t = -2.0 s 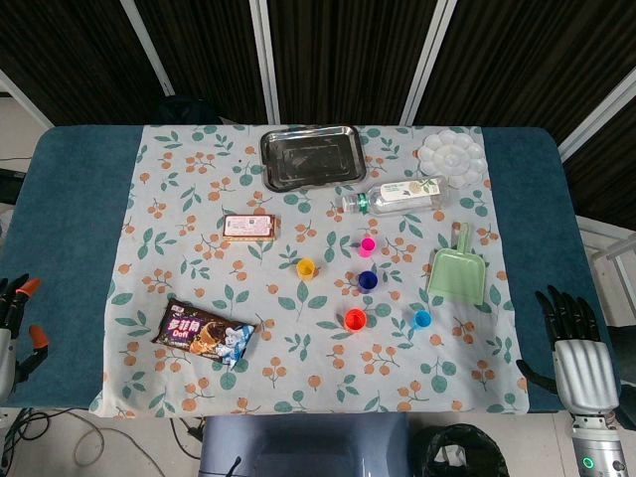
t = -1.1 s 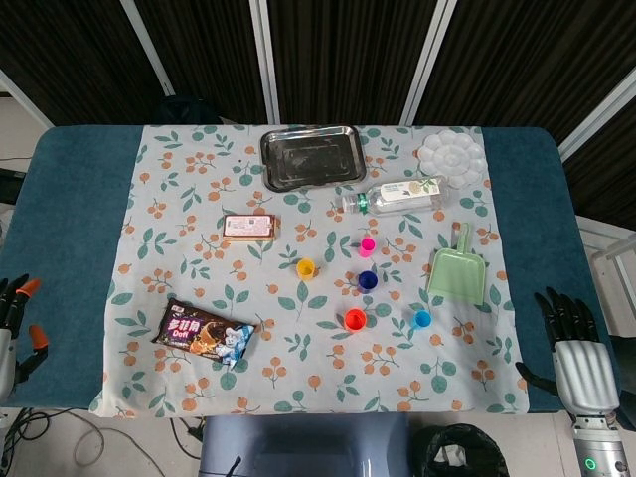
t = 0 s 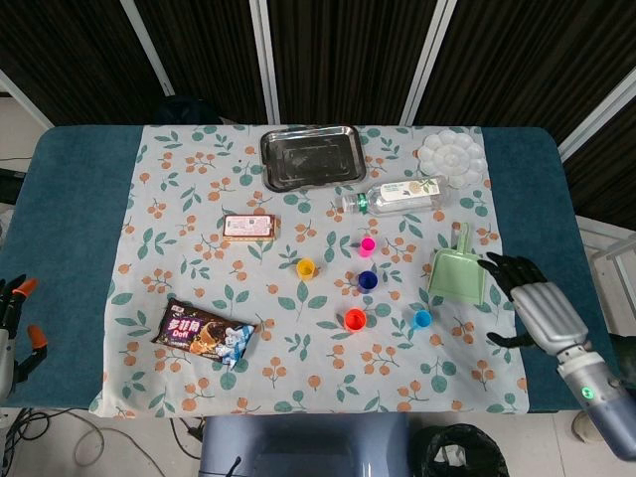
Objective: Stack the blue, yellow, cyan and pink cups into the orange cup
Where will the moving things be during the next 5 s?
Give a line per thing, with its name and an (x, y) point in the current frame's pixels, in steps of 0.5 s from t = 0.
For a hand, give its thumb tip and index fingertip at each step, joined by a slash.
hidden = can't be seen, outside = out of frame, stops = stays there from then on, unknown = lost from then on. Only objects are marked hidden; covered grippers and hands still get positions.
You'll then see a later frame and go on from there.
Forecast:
right robot hand: (488, 335)/(478, 261) (427, 282)/(413, 232) (397, 280)/(385, 242) (383, 289)/(371, 253) (375, 293)/(362, 258) (371, 294)/(360, 263) (368, 294)/(359, 267) (367, 294)/(360, 271) (367, 291)/(361, 271) (365, 289)/(359, 268) (360, 300)/(352, 279)

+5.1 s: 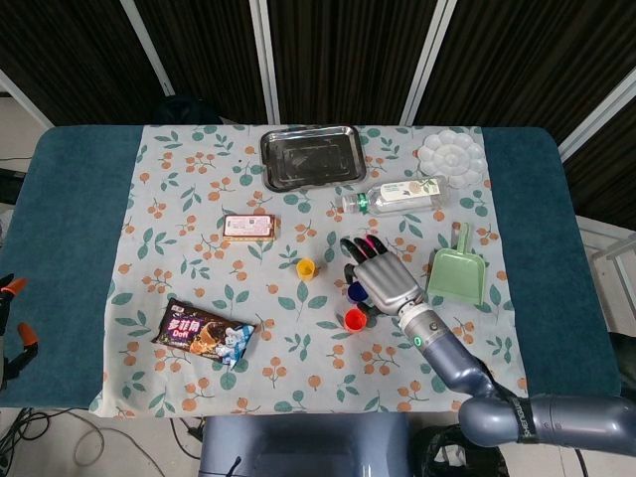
dark blue cup: (357, 293) (351, 311) (353, 316) (356, 317) (356, 319) (355, 319) (355, 319) hidden hidden hidden hidden
right robot hand: (359, 303)/(351, 282) (356, 322)/(346, 302) (357, 327)/(348, 307) (360, 329)/(350, 308) (360, 330)/(346, 303) (362, 323)/(335, 271) (363, 308)/(342, 252) (332, 290)/(314, 240) (302, 282)/(285, 241) (301, 285)/(288, 251) (305, 284)/(296, 255)

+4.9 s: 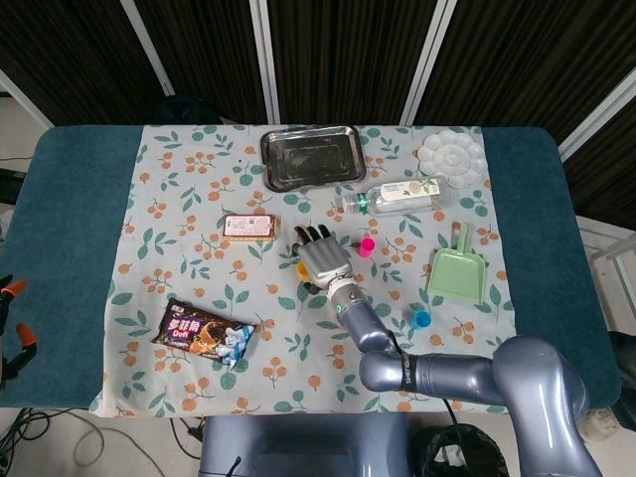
yellow cup: (306, 269) (306, 269) (306, 269) (305, 270) (313, 269) (351, 283) (368, 304) (364, 316) (358, 318) stops
right robot hand: (305, 284)/(295, 254) (306, 283)/(298, 258) (308, 281)/(300, 258) (307, 280)/(301, 260) (315, 279)/(308, 259) (354, 294)/(346, 273) (372, 316)/(363, 294) (368, 328)/(359, 306) (361, 329)/(353, 308) (374, 327)/(364, 302) (407, 325)/(394, 290)

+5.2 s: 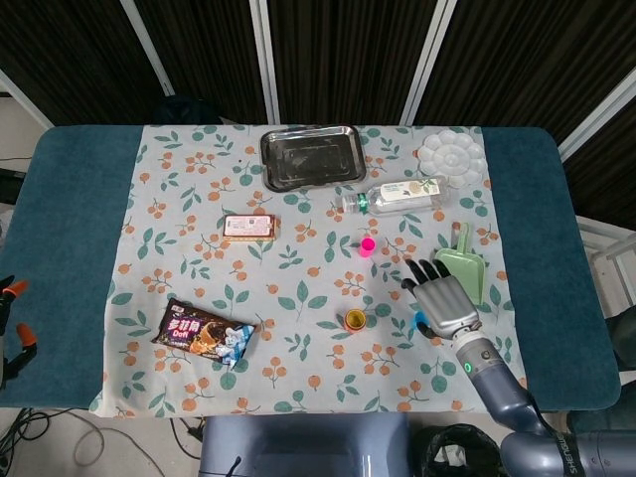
cyan cup: (420, 320) (420, 320) (421, 320) (421, 319) (417, 317) (393, 312) (361, 308) (355, 314) (359, 315) stops
right robot hand: (418, 324)/(403, 286) (424, 330)/(413, 301) (426, 331)/(417, 307) (421, 329)/(417, 309) (419, 327)/(414, 307) (396, 322)/(389, 302) (365, 318)/(356, 298) (359, 324)/(350, 304) (362, 325)/(354, 305) stops

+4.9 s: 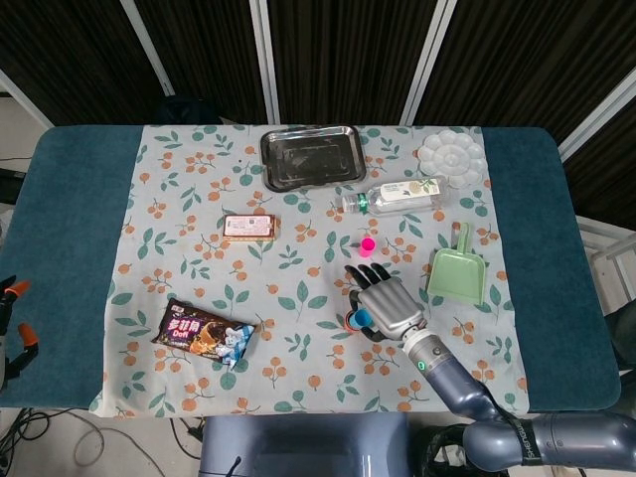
pink cup: (367, 247) (367, 247) (367, 247) (367, 247) (367, 247) (367, 247) (367, 247) (367, 247) (366, 246) (368, 257) (372, 277)
right robot hand: (363, 329)/(355, 309) (365, 318)/(338, 267) (368, 265)/(352, 222) (362, 252)/(352, 215) (367, 258)/(359, 228) (370, 258)/(365, 235) (370, 258)/(366, 237) (369, 256)/(365, 238) (368, 254)/(364, 237) (370, 266)/(366, 248) (376, 286)/(369, 267)

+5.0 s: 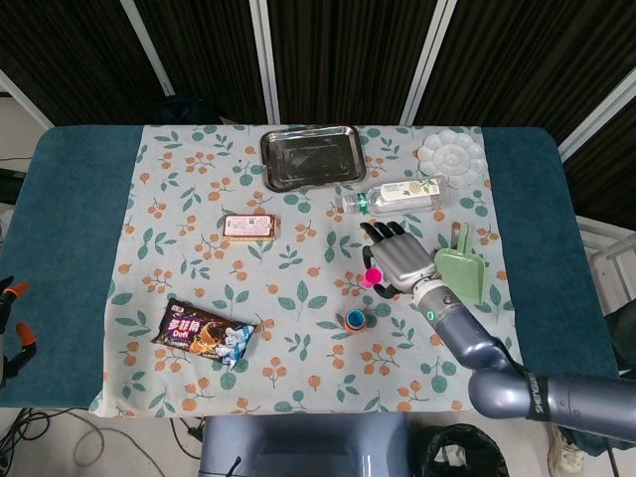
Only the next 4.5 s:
pink cup: (372, 277) (382, 303) (372, 310) (364, 313) (362, 315) (360, 317) stops
right robot hand: (376, 286)/(369, 267) (387, 312)/(379, 293) (378, 319)/(369, 300) (369, 322)/(361, 303) (367, 324)/(359, 305) (365, 326)/(357, 307) (366, 326)/(346, 288) (384, 313)/(364, 260) (442, 307)/(439, 246) (495, 331)/(504, 269)

